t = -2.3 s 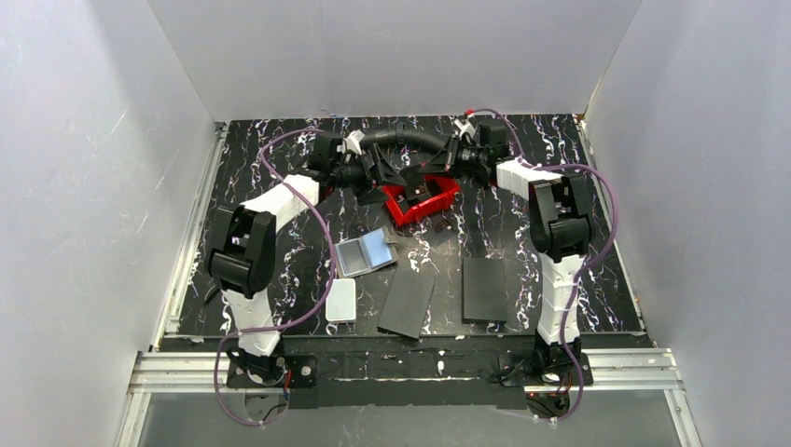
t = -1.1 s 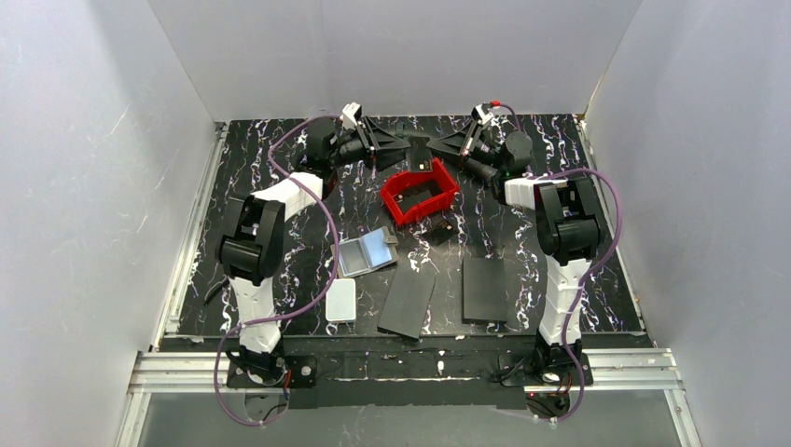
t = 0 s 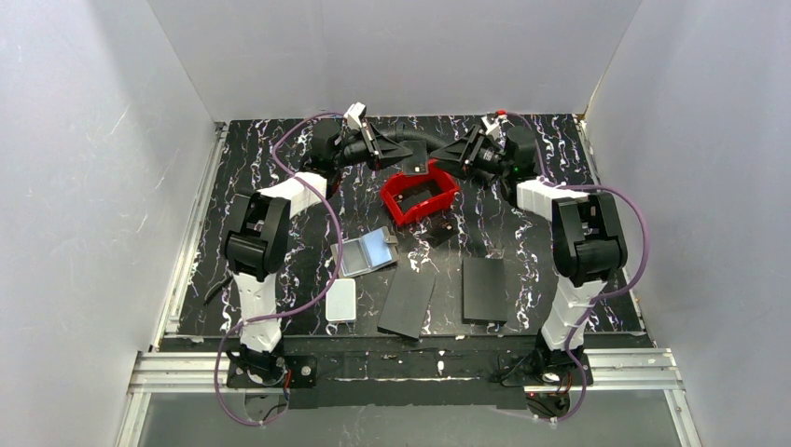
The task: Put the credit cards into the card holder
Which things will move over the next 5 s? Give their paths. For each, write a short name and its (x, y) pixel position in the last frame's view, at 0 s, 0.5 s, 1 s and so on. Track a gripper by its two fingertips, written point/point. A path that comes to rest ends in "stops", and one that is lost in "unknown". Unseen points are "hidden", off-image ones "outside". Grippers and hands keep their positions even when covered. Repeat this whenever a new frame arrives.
black credit card: (414, 158) (412, 162) (410, 165) (410, 165) (410, 166) (410, 166) (410, 169) (410, 173) stops
robot's right gripper: (432, 152)/(434, 162) (422, 167)/(426, 173) (422, 171)/(426, 177) (420, 170)/(424, 177) (420, 167)/(424, 174) (418, 172)/(424, 180) (418, 170)/(423, 177) (417, 170)/(423, 178) (414, 165)/(421, 172) (414, 172)/(423, 180) (414, 165)/(414, 165)

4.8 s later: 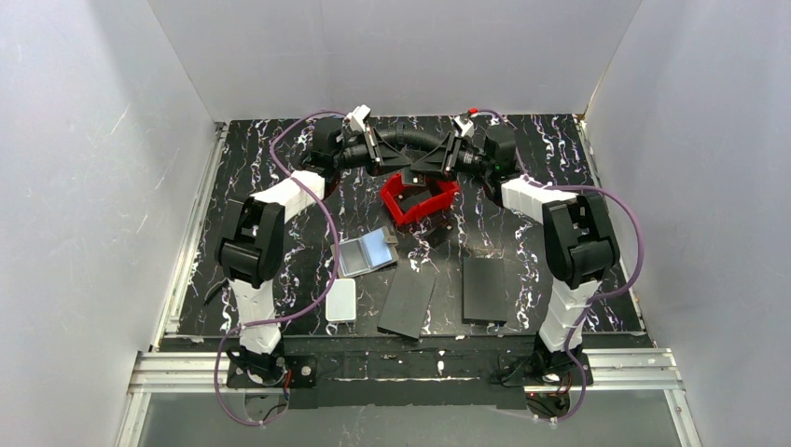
black credit card: (413, 177) (419, 169) (426, 160) (427, 158) (428, 158) (429, 158) (428, 161) stops
robot's right gripper: (412, 164)/(413, 168) (427, 158)/(427, 159) (427, 158)/(427, 158) (428, 156)/(428, 157) (428, 156)/(427, 157) (428, 156)/(428, 156) (433, 150)/(430, 157) (443, 149)/(440, 155) (441, 150)/(440, 154) (440, 153)/(440, 159) (437, 158)/(437, 161)

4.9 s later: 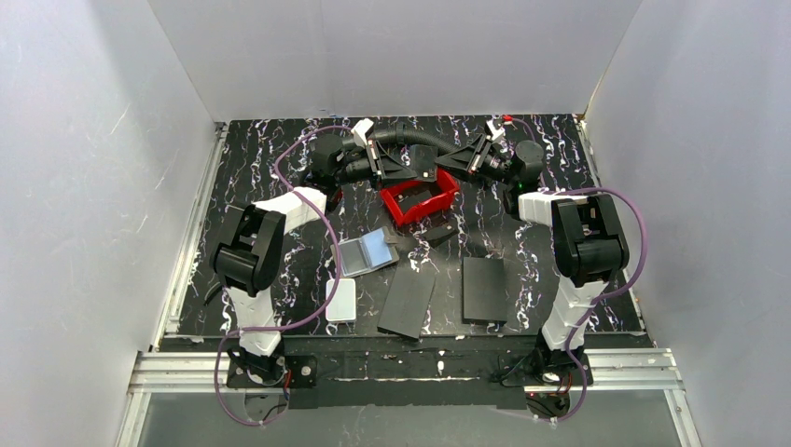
black credit card: (424, 163) (425, 165) (423, 168) (418, 170) (418, 173) (420, 180) (426, 183) (430, 179) (429, 173) (428, 175) (426, 179)
robot's left gripper: (417, 176)/(417, 176) (415, 176)/(415, 176) (413, 178)/(413, 178) (407, 180)/(407, 180) (407, 180)/(407, 180) (408, 183)/(408, 183) (409, 199)/(410, 197) (403, 204)/(409, 196) (408, 184)/(413, 177) (413, 176)/(417, 170) (414, 165)/(418, 160)
robot's right gripper: (437, 158)/(436, 161) (436, 158)/(436, 158) (442, 163)/(442, 163) (451, 154)/(449, 161) (431, 163)/(431, 171) (427, 168)/(427, 168) (434, 181)/(434, 181) (439, 171)/(439, 171) (438, 168)/(438, 168) (437, 168)/(437, 168) (433, 173)/(433, 173)

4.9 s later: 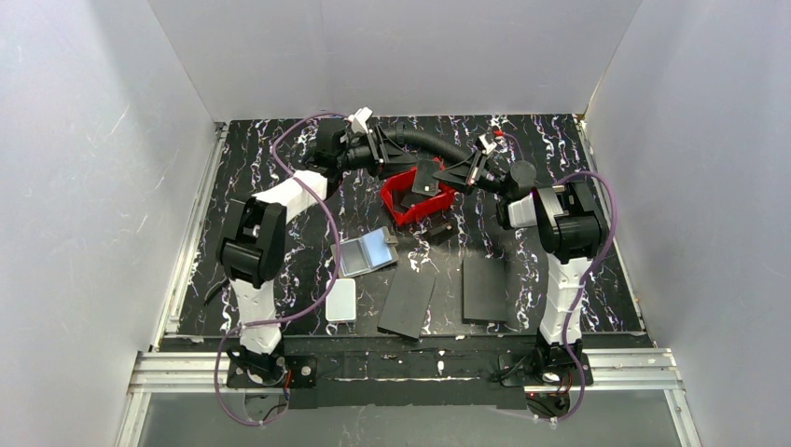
black credit card: (426, 179) (423, 180) (421, 181) (419, 182) (418, 179) (418, 174) (419, 171) (419, 170) (419, 168) stops
robot's left gripper: (412, 167)/(416, 162) (416, 166)/(419, 163) (416, 165)/(418, 164) (416, 163)/(416, 163) (416, 159)/(416, 159) (416, 155)/(416, 155) (416, 152)/(416, 152) (415, 151)/(415, 151) (415, 147)/(415, 147) (417, 148)/(417, 148) (413, 153)/(414, 153)

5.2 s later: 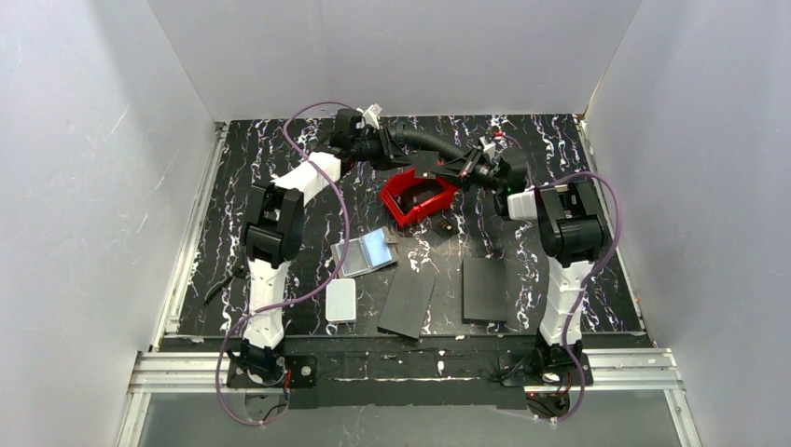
black credit card: (425, 164) (439, 170) (412, 200) (378, 207) (359, 203) (355, 200) (353, 210) (343, 242) (347, 251) (352, 252) (354, 252)
robot's left gripper: (412, 161)/(413, 161) (399, 174)/(409, 170) (350, 210)/(366, 204) (346, 216)/(353, 205) (348, 209)/(350, 203) (350, 205)/(350, 204) (352, 210)/(352, 210) (341, 244)/(341, 244) (347, 251)/(347, 251) (352, 251)/(352, 251) (357, 254)/(357, 254)
robot's right gripper: (432, 168)/(432, 168) (444, 172)/(444, 172) (423, 202)/(423, 202) (387, 214)/(387, 214) (369, 207)/(369, 207) (364, 205)/(364, 205) (361, 211)/(364, 215) (381, 245)/(400, 244) (384, 254)/(398, 253) (389, 250)/(391, 250) (387, 249)/(389, 249)

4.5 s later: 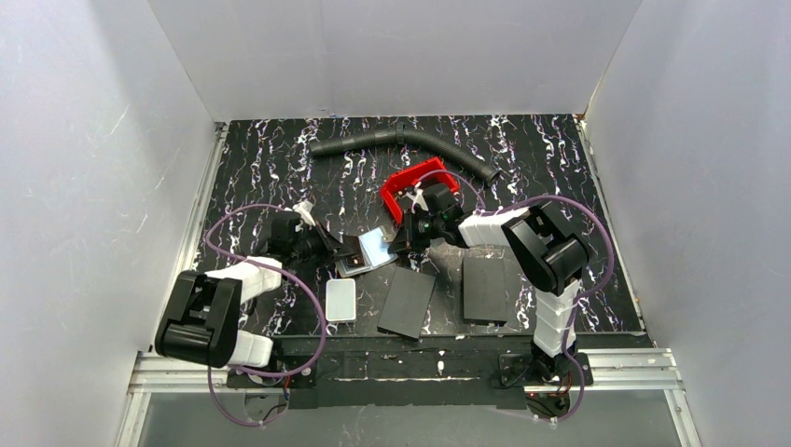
robot's left gripper: (352, 252)/(352, 252) (357, 254)/(357, 254) (356, 252)/(356, 252) (358, 249)/(358, 249) (361, 249)/(361, 249) (364, 251)/(364, 251) (365, 252)/(370, 246) (366, 251)/(377, 242) (361, 253)/(376, 242) (364, 253)/(380, 244) (362, 254)/(382, 245)

